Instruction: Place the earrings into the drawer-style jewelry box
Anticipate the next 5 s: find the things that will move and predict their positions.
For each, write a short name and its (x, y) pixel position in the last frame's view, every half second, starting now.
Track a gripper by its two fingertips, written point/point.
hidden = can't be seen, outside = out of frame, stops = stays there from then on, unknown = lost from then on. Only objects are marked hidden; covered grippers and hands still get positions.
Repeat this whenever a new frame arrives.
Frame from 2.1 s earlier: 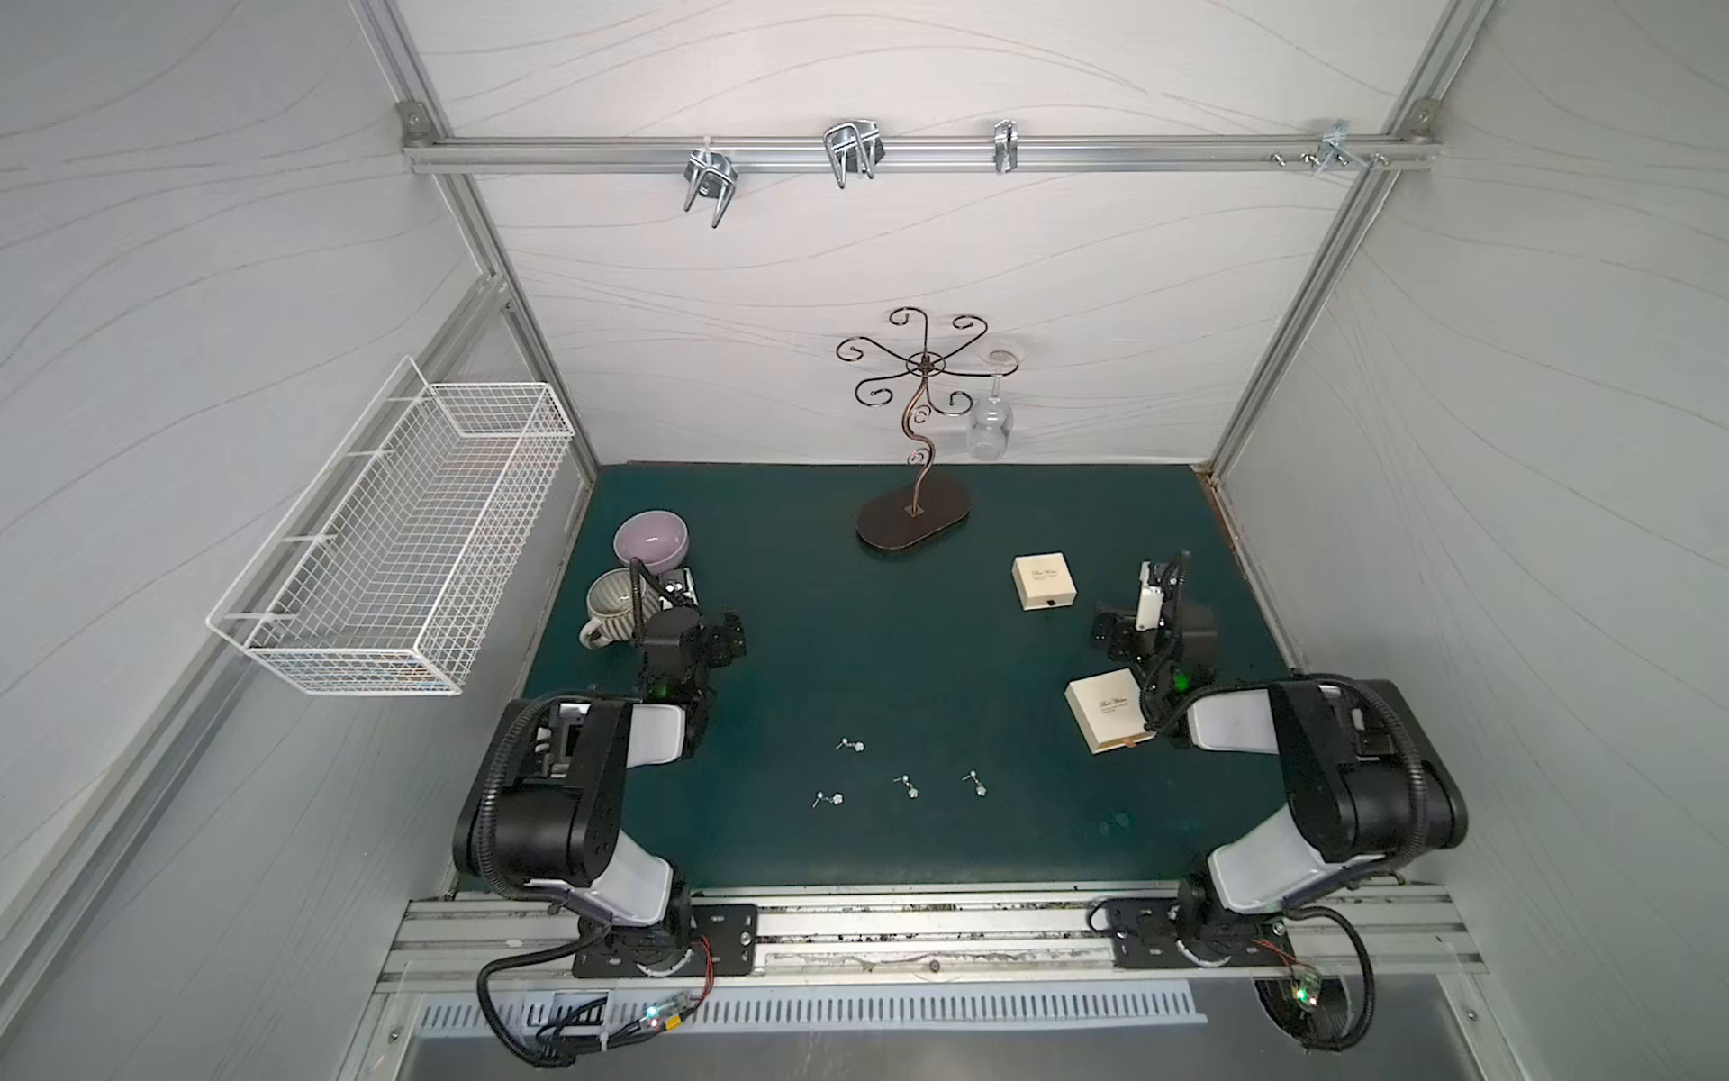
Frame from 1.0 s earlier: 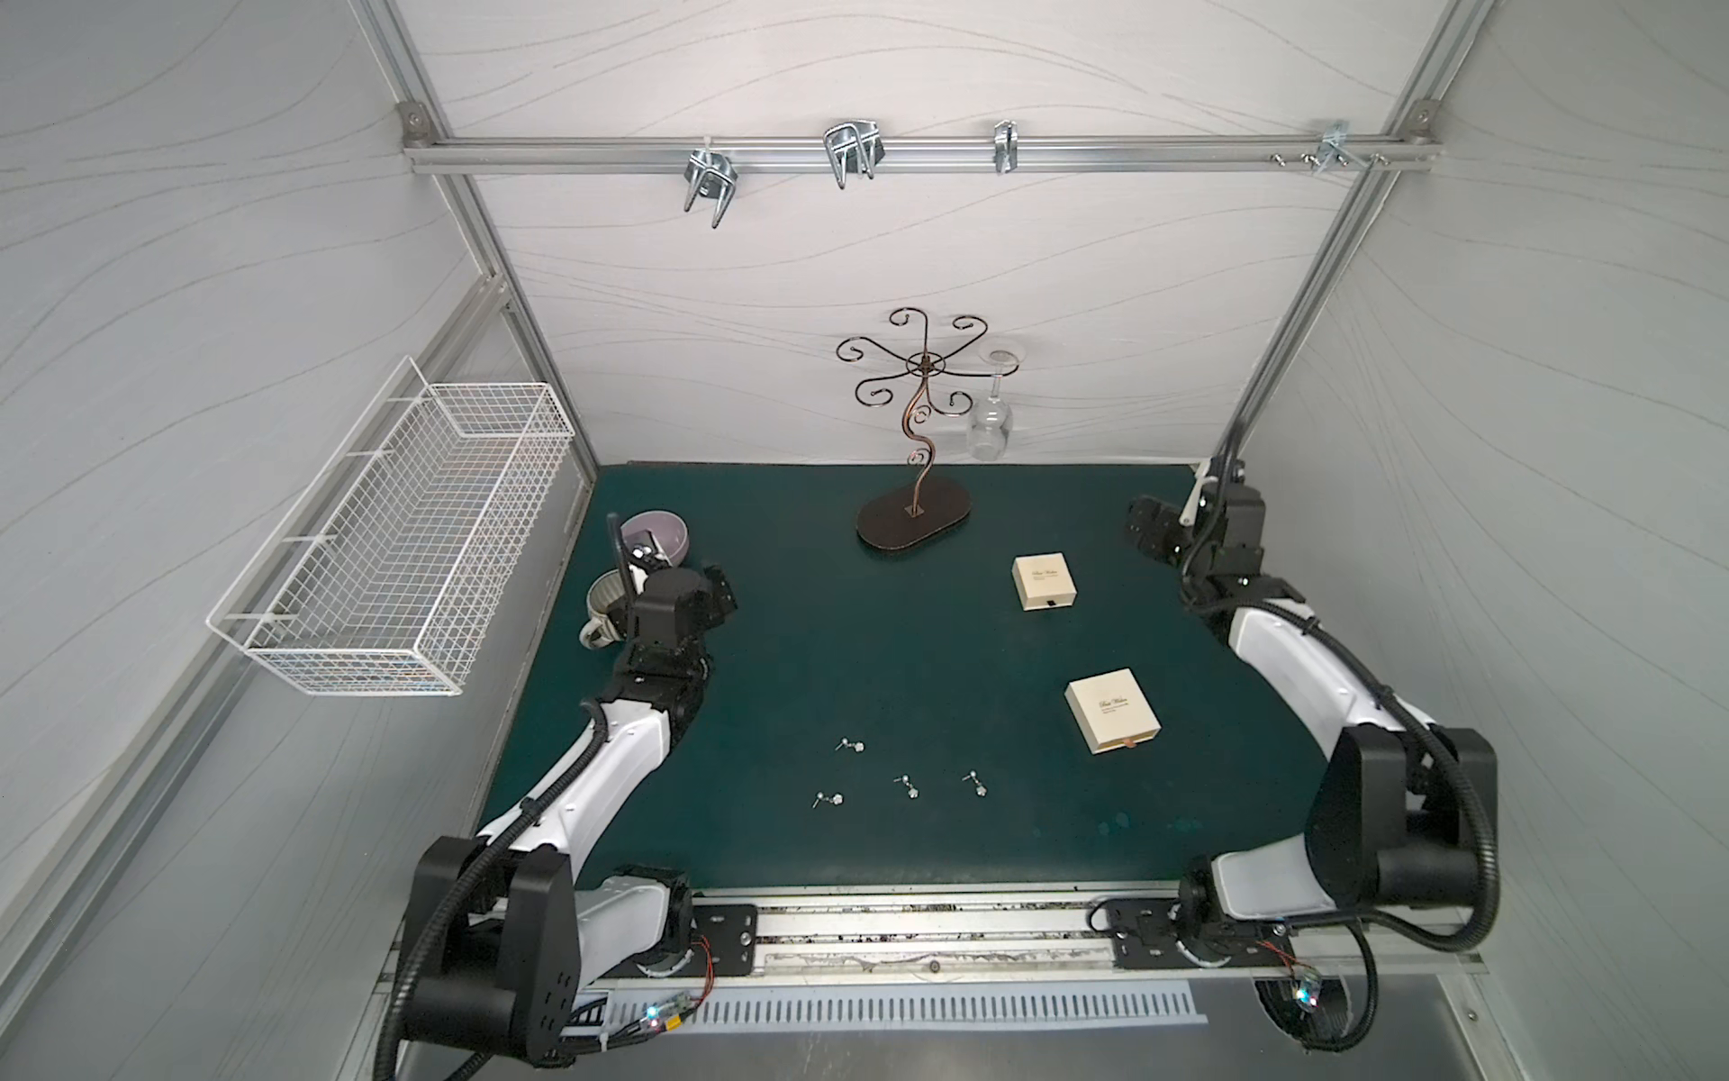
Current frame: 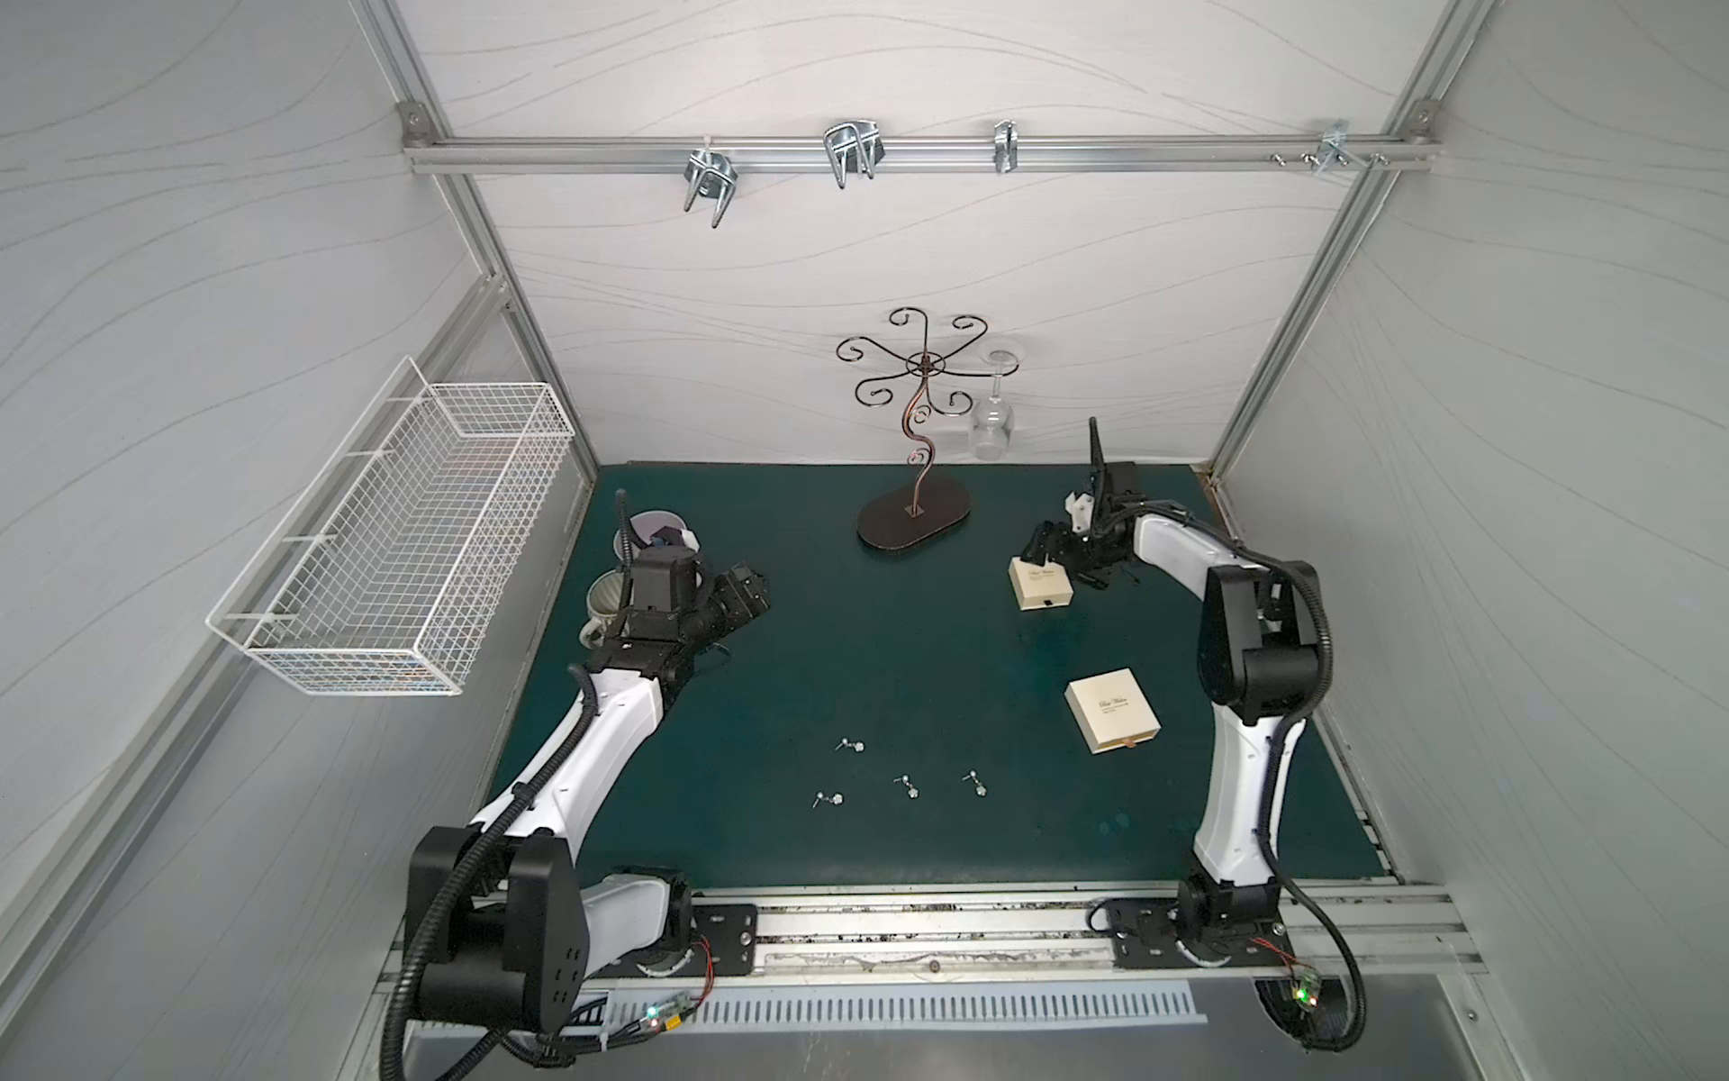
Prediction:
cream drawer-style jewelry box: (1040, 581) (951, 581) (908, 581) (910, 585) (933, 594) (932, 606) (909, 626) (885, 650) stops
left gripper: (754, 570)/(770, 597) (767, 569)/(779, 596) (821, 557)/(829, 584) (879, 550)/(876, 577) (924, 571)/(931, 598) (930, 599)/(938, 631) (914, 630)/(915, 658) (903, 625)/(900, 649) (875, 614)/(864, 639) stops
right gripper: (1027, 562)/(1043, 532) (941, 580)/(954, 551) (905, 613)/(913, 589) (933, 586)/(943, 559) (948, 571)/(953, 546) (927, 577)/(931, 555) (896, 599)/(897, 574) (892, 618)/(889, 593) (934, 634)/(944, 612) (922, 650)/(933, 629) (918, 653)/(928, 634)

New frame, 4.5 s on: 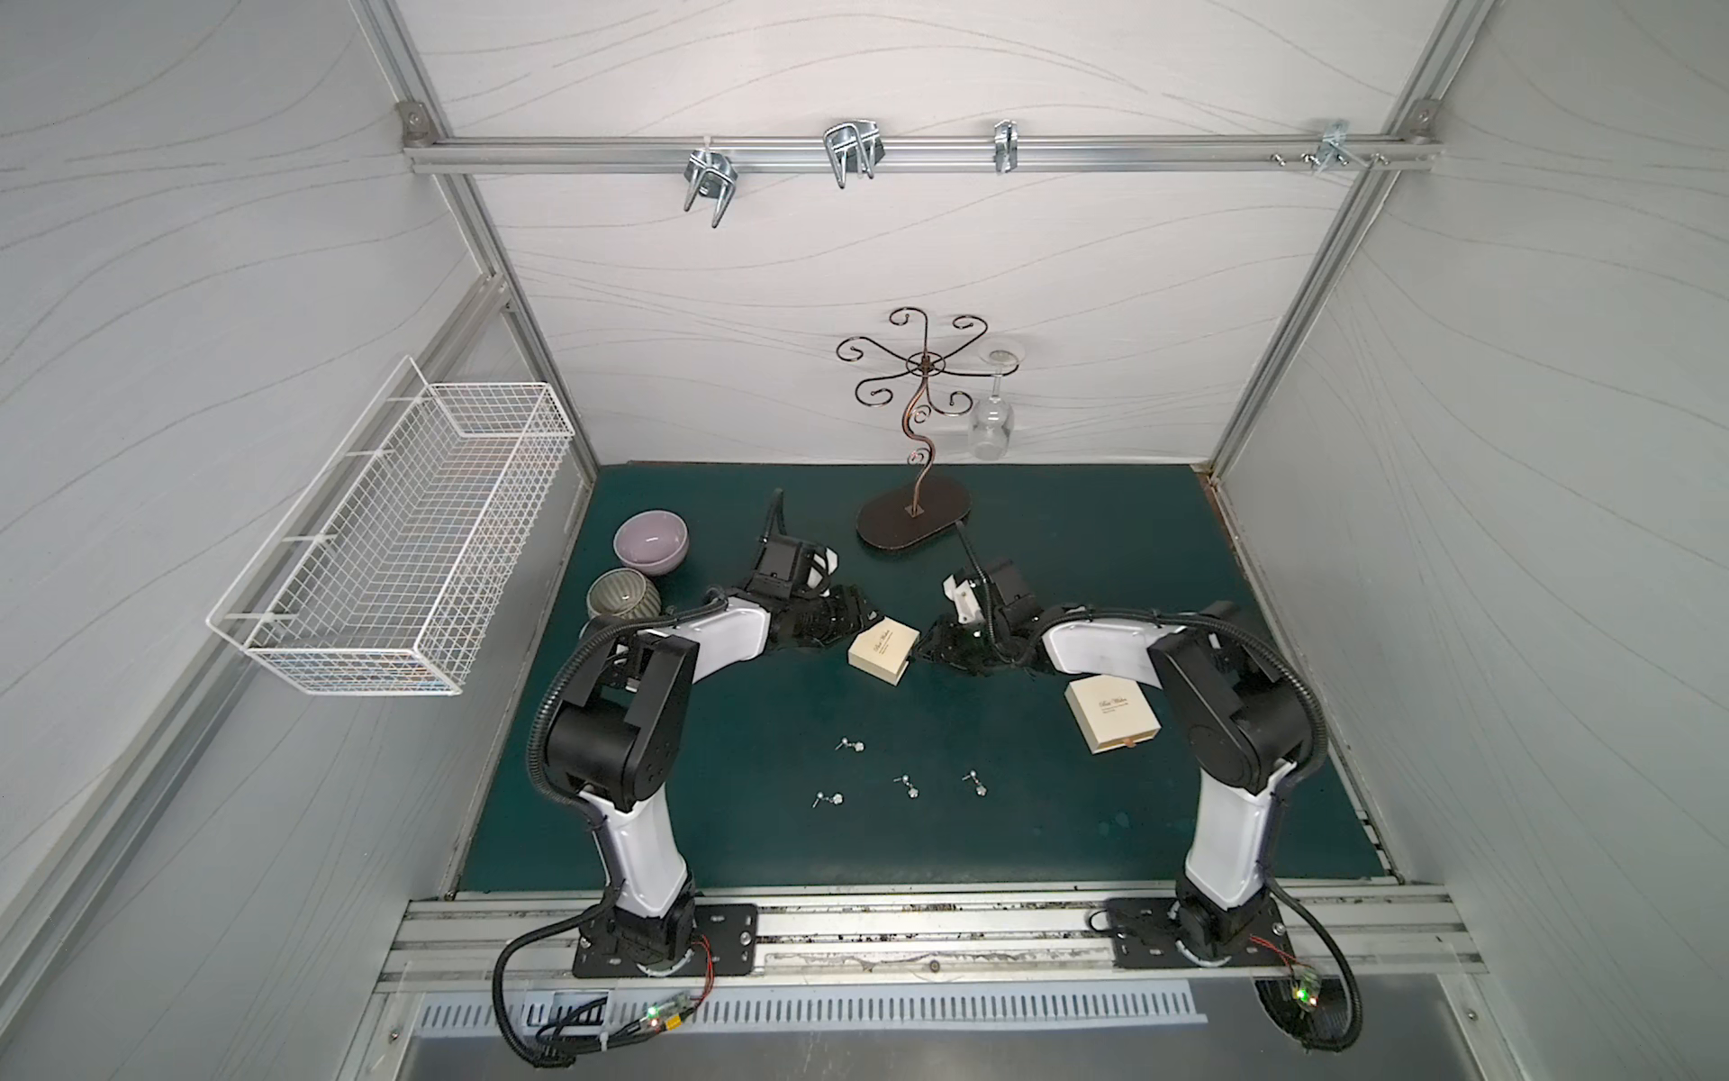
cream drawer-style jewelry box: (883, 649) (882, 649) (881, 649) (883, 648) (889, 646) (898, 643) (915, 640) stops
left gripper: (878, 613)/(862, 638) (879, 619)/(862, 641) (880, 624)/(862, 644) (879, 627)/(863, 645) (875, 627)/(864, 643) (874, 630)/(868, 643) (878, 630)/(870, 643) (878, 627)/(869, 642) (875, 616)/(867, 634) (873, 605)/(864, 627) (859, 649)/(853, 675)
right gripper: (921, 651)/(932, 630) (918, 653)/(928, 634) (915, 655)/(924, 638) (916, 654)/(923, 640) (924, 646)/(927, 638) (936, 643)/(936, 637) (965, 640)/(965, 635) (977, 640)/(978, 632) (984, 640)/(989, 628) (991, 640)/(1000, 624) (973, 739)/(975, 719)

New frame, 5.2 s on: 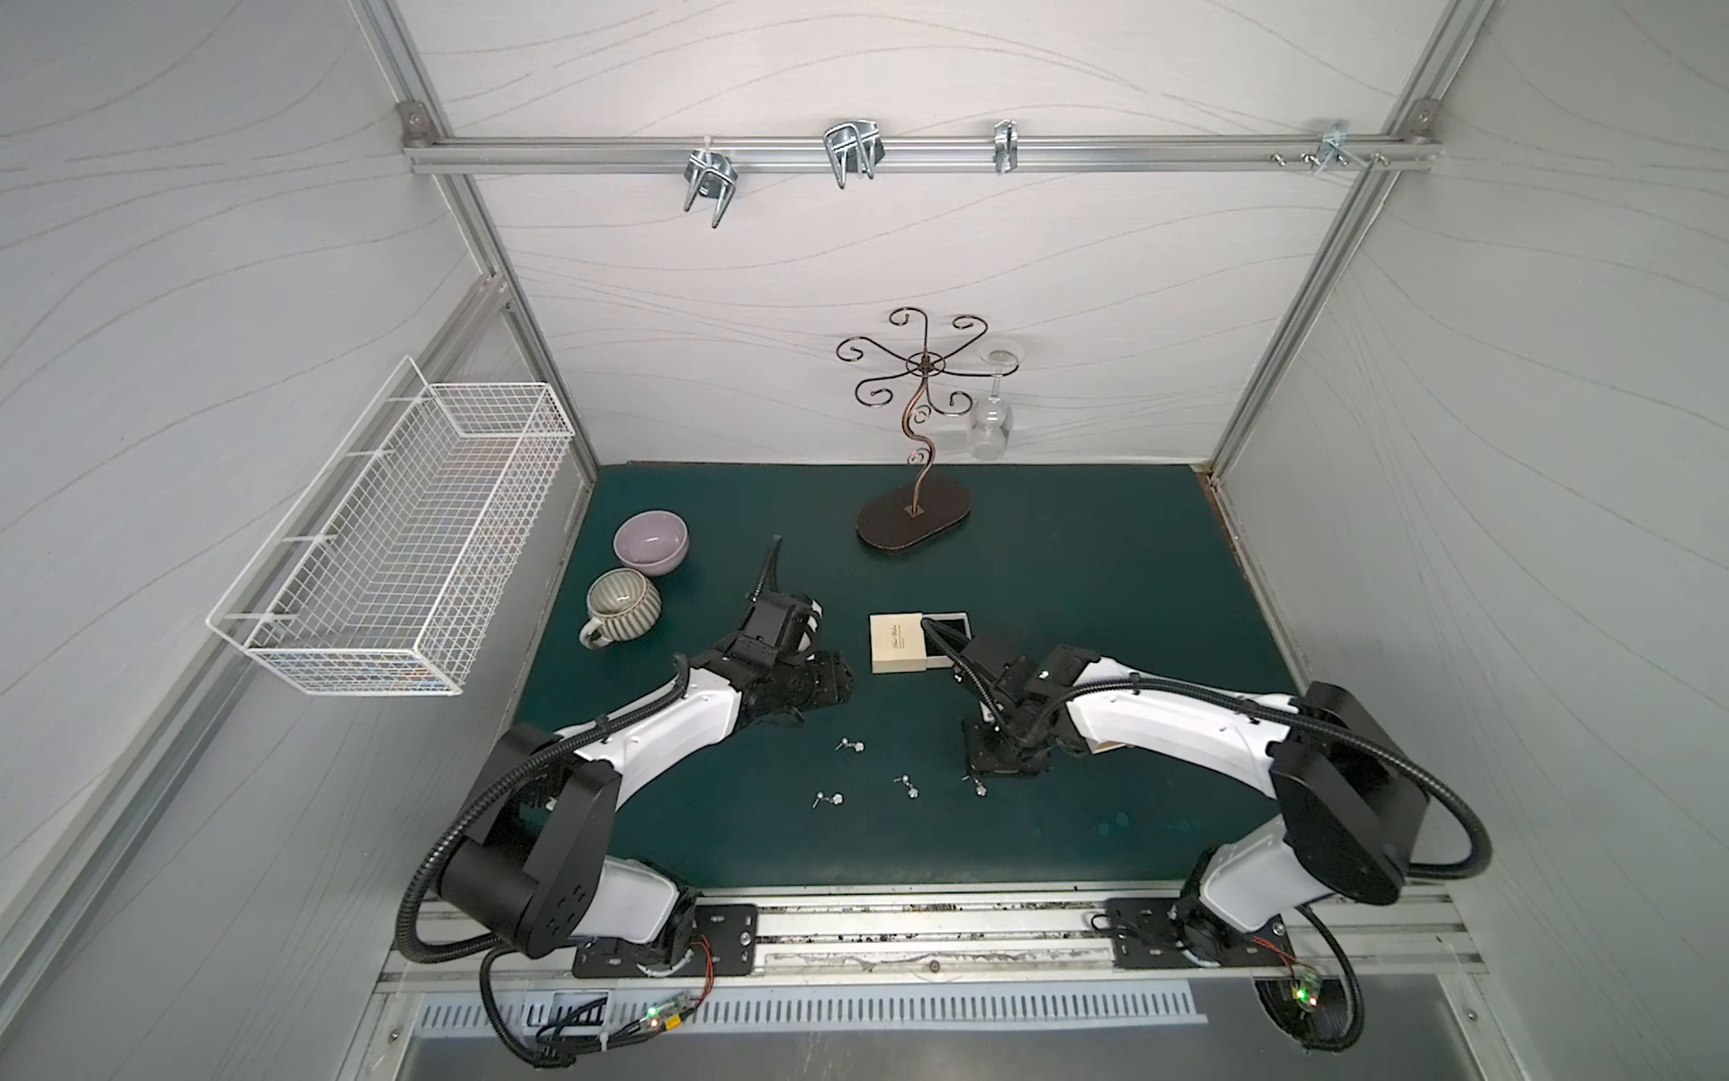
silver pearl earring: (975, 784) (975, 784) (975, 784) (975, 784) (975, 784) (970, 743) stops
left gripper: (851, 670)/(846, 697) (851, 670)/(846, 697) (851, 670)/(846, 697) (851, 670)/(846, 697) (851, 670)/(846, 697) (924, 700)/(913, 722) (947, 715)/(932, 739) (954, 726)/(941, 748) (957, 731)/(948, 750) stops
right gripper: (970, 773)/(967, 751) (970, 777)/(965, 759) (970, 778)/(964, 766) (970, 778)/(966, 771) (970, 778)/(967, 773) (970, 738)/(967, 732) stops

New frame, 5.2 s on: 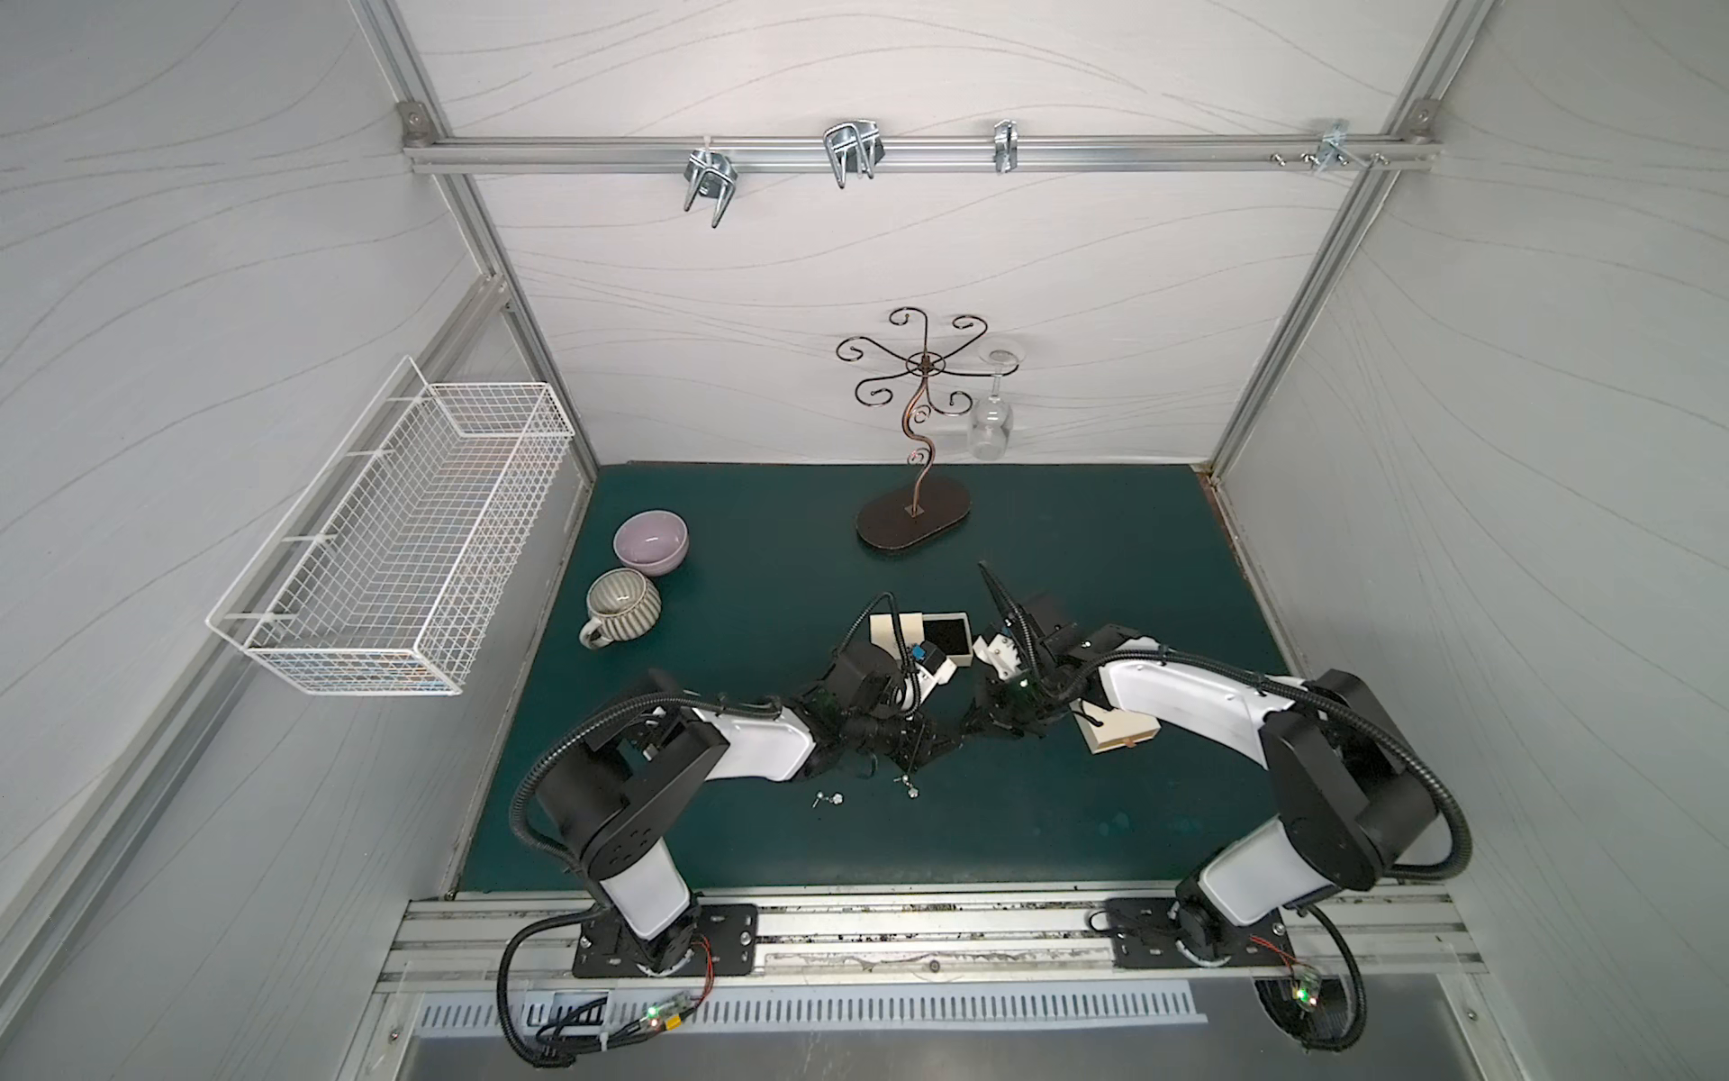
silver pearl earring: (962, 738) (963, 738) (966, 736) (968, 729) (959, 703) (939, 684) (926, 695) stops
left gripper: (962, 732)/(959, 740) (963, 732)/(960, 740) (966, 730)/(964, 739) (968, 724)/(966, 732) (959, 698)/(956, 706) (937, 679)/(934, 687) (926, 689)/(924, 697) stops
right gripper: (959, 730)/(956, 724) (963, 732)/(962, 722) (970, 727)/(970, 714) (982, 711)/(982, 700) (988, 672)/(988, 663) (963, 664)/(963, 653) (939, 687)/(939, 679) (926, 692)/(926, 684) stops

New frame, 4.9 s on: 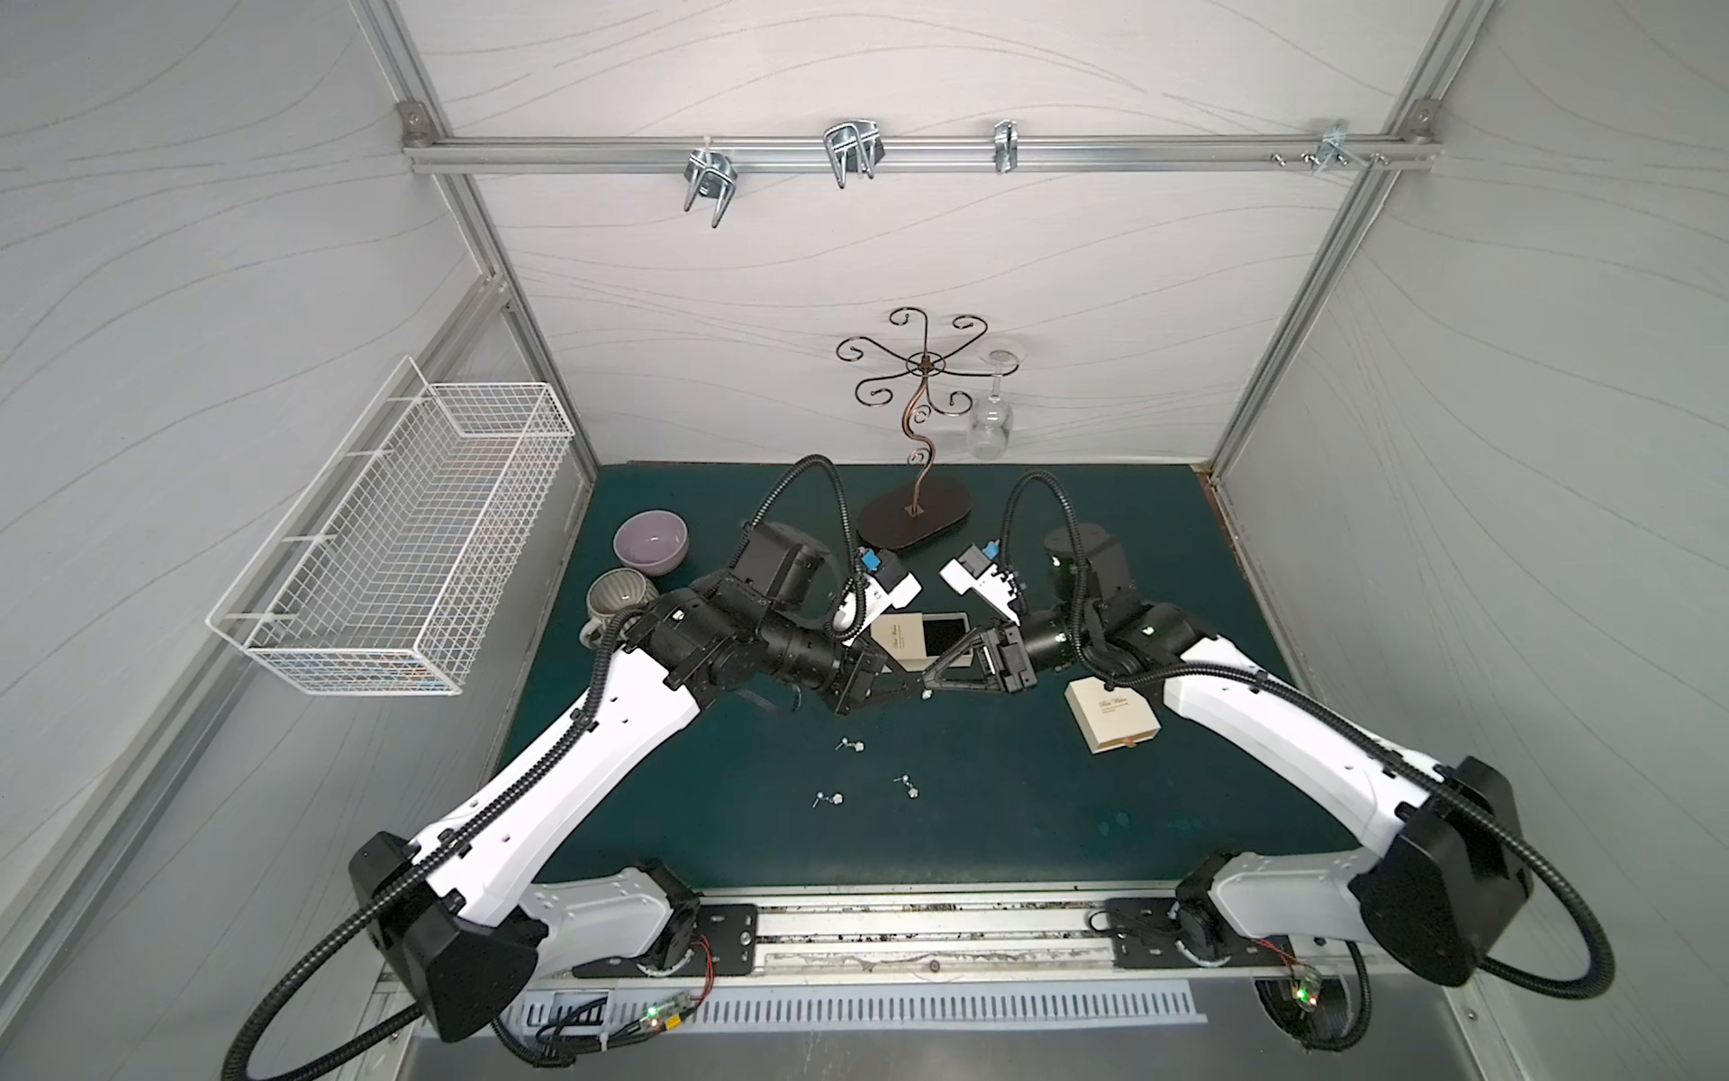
silver pearl earring: (924, 689) (924, 689) (934, 668) (950, 640) stops
left gripper: (921, 684)/(918, 695) (915, 678)/(913, 696) (904, 672)/(900, 693) (891, 668)/(886, 686) (891, 668)/(886, 686) (891, 668)/(886, 686) (890, 669)/(884, 688) (887, 670)/(882, 689) stops
right gripper: (918, 684)/(918, 678) (918, 684)/(918, 678) (931, 664)/(929, 659) (950, 638)/(945, 633) stops

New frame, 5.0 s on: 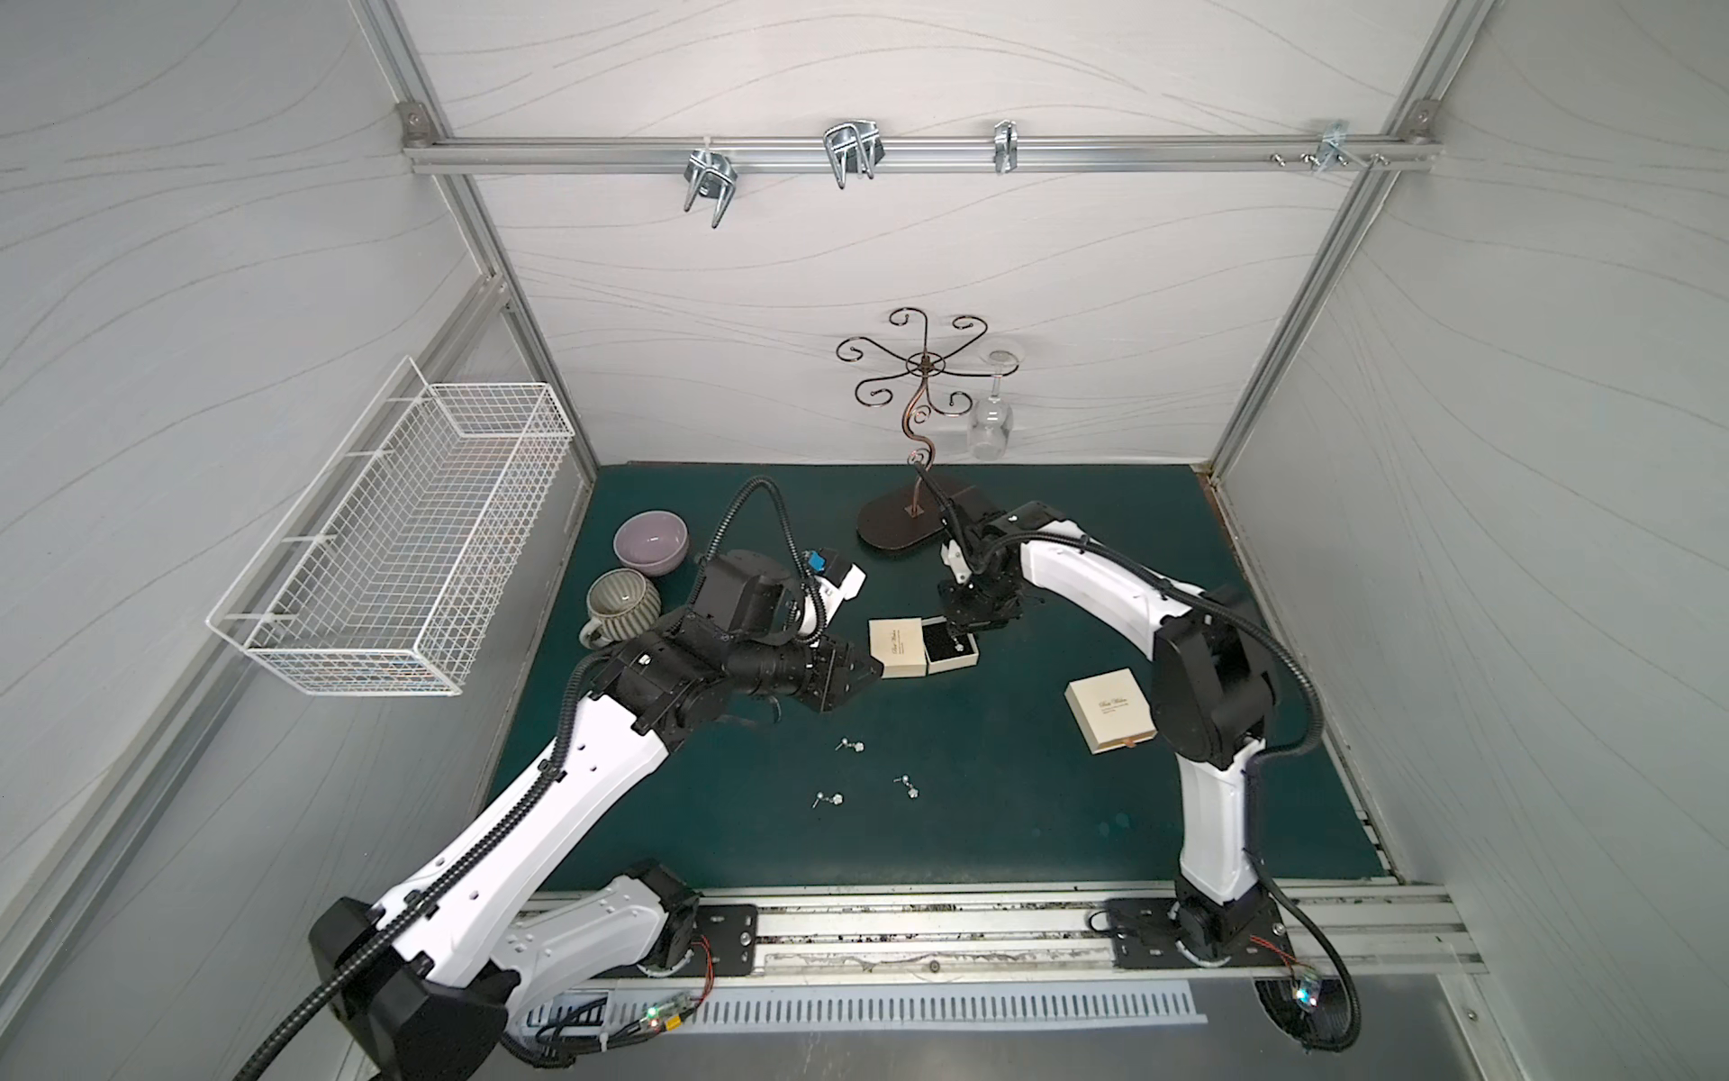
silver pearl earring: (908, 786) (908, 786) (908, 786) (908, 786) (908, 786) (908, 786) (908, 784) (925, 751) (919, 733) stops
left gripper: (881, 662)/(875, 686) (832, 671)/(828, 704) (817, 687)/(810, 722) (816, 690)/(808, 727) (815, 689)/(807, 727) (814, 689)/(805, 727) (829, 699)/(819, 733) (872, 713)/(856, 738) (896, 703)/(877, 728) (904, 700)/(888, 724) (916, 705)/(900, 727)
right gripper: (964, 630)/(948, 624) (937, 724)/(927, 710) (913, 776)/(905, 760) (906, 786)/(898, 772) (904, 785)/(898, 775) (903, 784)/(899, 778) (906, 784)/(902, 778) (925, 749)/(922, 744) (919, 731)/(919, 725) stops

